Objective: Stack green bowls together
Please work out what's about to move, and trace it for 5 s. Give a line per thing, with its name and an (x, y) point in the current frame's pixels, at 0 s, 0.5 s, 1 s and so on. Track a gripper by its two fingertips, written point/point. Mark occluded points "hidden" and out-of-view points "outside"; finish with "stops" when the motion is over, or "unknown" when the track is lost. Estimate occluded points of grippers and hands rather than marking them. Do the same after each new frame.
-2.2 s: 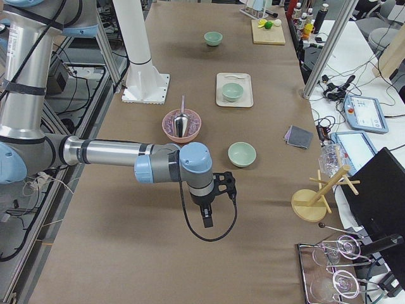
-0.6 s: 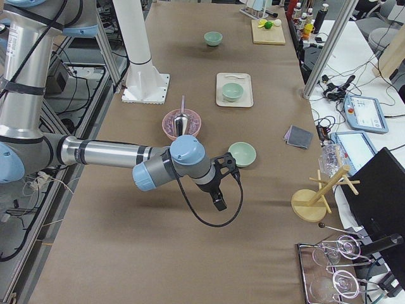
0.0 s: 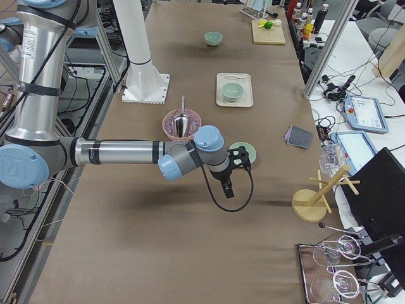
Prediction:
green bowl: (213, 39) (213, 39) (213, 39) (214, 39) (215, 40) (220, 43) (227, 55) (231, 69) (232, 78) (232, 84) (232, 88)
robot's left gripper: (228, 3)/(224, 7) (221, 23)/(218, 27) (217, 33)/(215, 37) (215, 36)/(214, 37) (215, 36)/(215, 37) (220, 40)/(220, 40) (228, 50)/(227, 50) (232, 67)/(232, 68) (234, 78)/(234, 78) (231, 82)/(231, 82) (231, 82)/(231, 82)

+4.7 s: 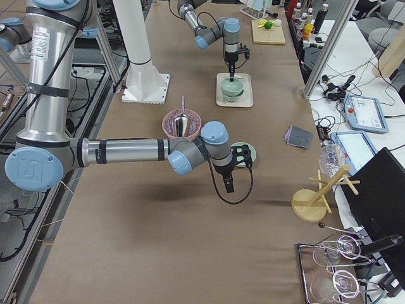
robot's left gripper: (231, 82)/(231, 82) (232, 82)/(232, 83) (232, 82)/(232, 83) (231, 83)/(231, 84) (231, 83)/(231, 84) (231, 83)/(231, 84) (231, 83)/(231, 85) (233, 75)/(233, 81) (234, 51)/(232, 57) (238, 22)/(234, 27) (238, 12)/(233, 18)
robot's right gripper: (228, 172)/(232, 191) (228, 172)/(232, 191) (228, 172)/(231, 191) (228, 172)/(231, 191) (228, 172)/(231, 191) (228, 172)/(231, 191) (228, 172)/(231, 191) (231, 173)/(234, 191) (242, 169)/(244, 186) (245, 158)/(246, 173) (243, 162)/(244, 170)

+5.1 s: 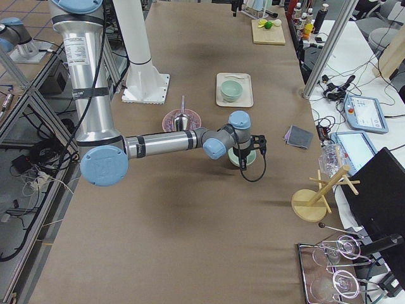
green bowl: (242, 155) (242, 155) (241, 153) (241, 152) (243, 142) (249, 119) (248, 101) (243, 92) (239, 89) (234, 86) (232, 86)
robot's left gripper: (238, 12)/(233, 18) (238, 12)/(233, 17) (238, 12)/(233, 17) (238, 12)/(233, 17) (239, 7)/(234, 13) outside/(234, 1) outside outside stops
robot's right gripper: (243, 163)/(243, 170) (242, 163)/(242, 170) (241, 164)/(241, 168) (241, 163)/(241, 164) (246, 153)/(246, 154) (251, 132)/(251, 133) (246, 107)/(246, 108) (238, 92)/(238, 93) (231, 90)/(231, 91) (230, 92)/(230, 93) (230, 94)/(230, 94)

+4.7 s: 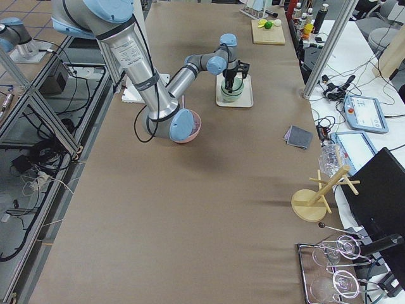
robot's right gripper: (230, 93)/(230, 93) (231, 94)/(231, 95) (231, 94)/(231, 95) (231, 94)/(231, 94) (232, 91)/(231, 97) (243, 92)/(242, 103) (254, 109)/(257, 122) (250, 152)/(256, 168) (217, 202)/(221, 223) (200, 217)/(200, 240) (202, 210)/(201, 233)

